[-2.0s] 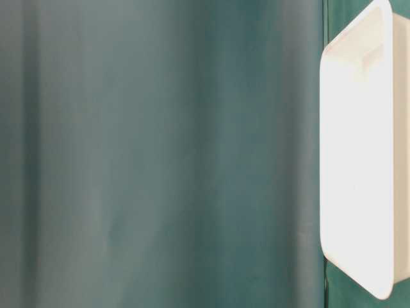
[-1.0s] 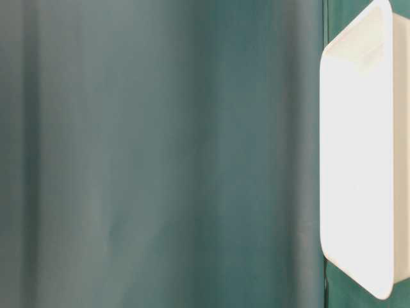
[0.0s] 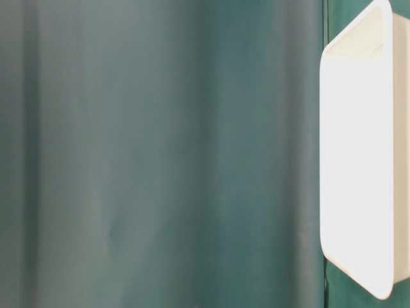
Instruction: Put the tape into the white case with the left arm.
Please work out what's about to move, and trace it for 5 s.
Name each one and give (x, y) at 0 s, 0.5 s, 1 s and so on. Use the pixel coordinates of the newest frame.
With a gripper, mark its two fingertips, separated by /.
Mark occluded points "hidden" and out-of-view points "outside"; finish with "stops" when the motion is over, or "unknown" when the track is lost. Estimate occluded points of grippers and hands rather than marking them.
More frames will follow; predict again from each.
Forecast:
robot's left gripper: outside (255, 274)/outside (263, 268)/(275, 307) (303, 262)/outside (339, 233)/outside outside outside outside outside outside outside

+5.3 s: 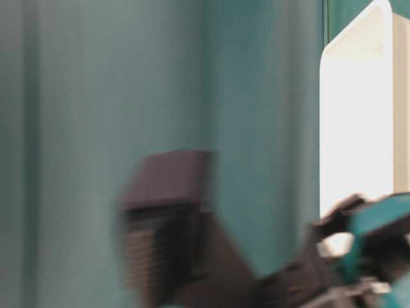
black tape roll: hidden hidden (393, 117) (355, 93) (352, 86) (367, 81) (379, 77) stops
robot's left gripper: outside outside (358, 95)/(371, 95) (324, 84)/(332, 79) (321, 93)/(343, 80) (317, 93)/(350, 75) (301, 110)/(336, 102) (296, 171)/(328, 182) (274, 228)/(295, 254) (268, 238)/(286, 268) (269, 227)/(288, 254)

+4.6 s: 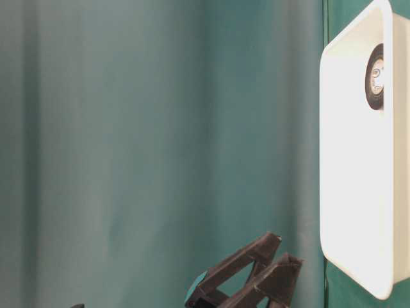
robot's left gripper: (268, 239)/(286, 269) (273, 213)/(293, 236) (321, 125)/(356, 121) (367, 56)/outside (397, 5)/outside outside outside outside outside outside outside

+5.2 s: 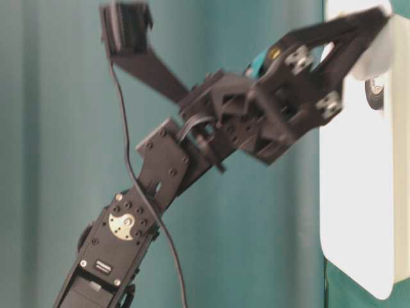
white tape roll: (359, 35) (311, 90) (311, 95) (313, 97) (329, 92) (345, 87) (351, 85) stops
robot's left gripper: (353, 23)/(366, 16) (307, 85)/(316, 81) (307, 93)/(316, 89) (303, 95)/(323, 85) (303, 99)/(333, 85) (292, 126)/(322, 120) (281, 172)/(317, 186) (280, 244)/(308, 270) (293, 272)/(323, 307) (319, 293)/outside outside

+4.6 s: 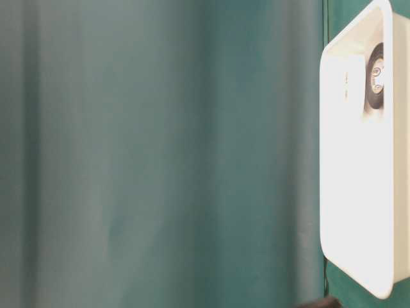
red tape roll: hidden hidden hidden hidden hidden hidden hidden (378, 295) (352, 247) (347, 228) (359, 225)
robot's left gripper: (329, 302)/outside outside outside outside outside outside outside (362, 288)/(373, 298) (331, 234)/(340, 237) (328, 220)/(337, 221) (326, 226)/(353, 228)

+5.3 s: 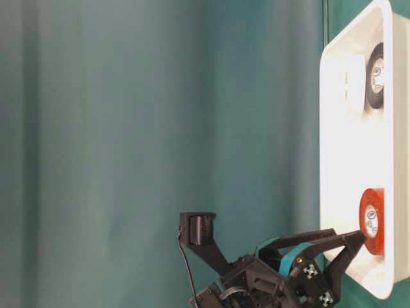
robot's left gripper: (329, 231)/(363, 236) (310, 240)/(347, 254) (283, 301)/outside outside outside outside (332, 299)/outside (366, 228)/outside outside outside outside

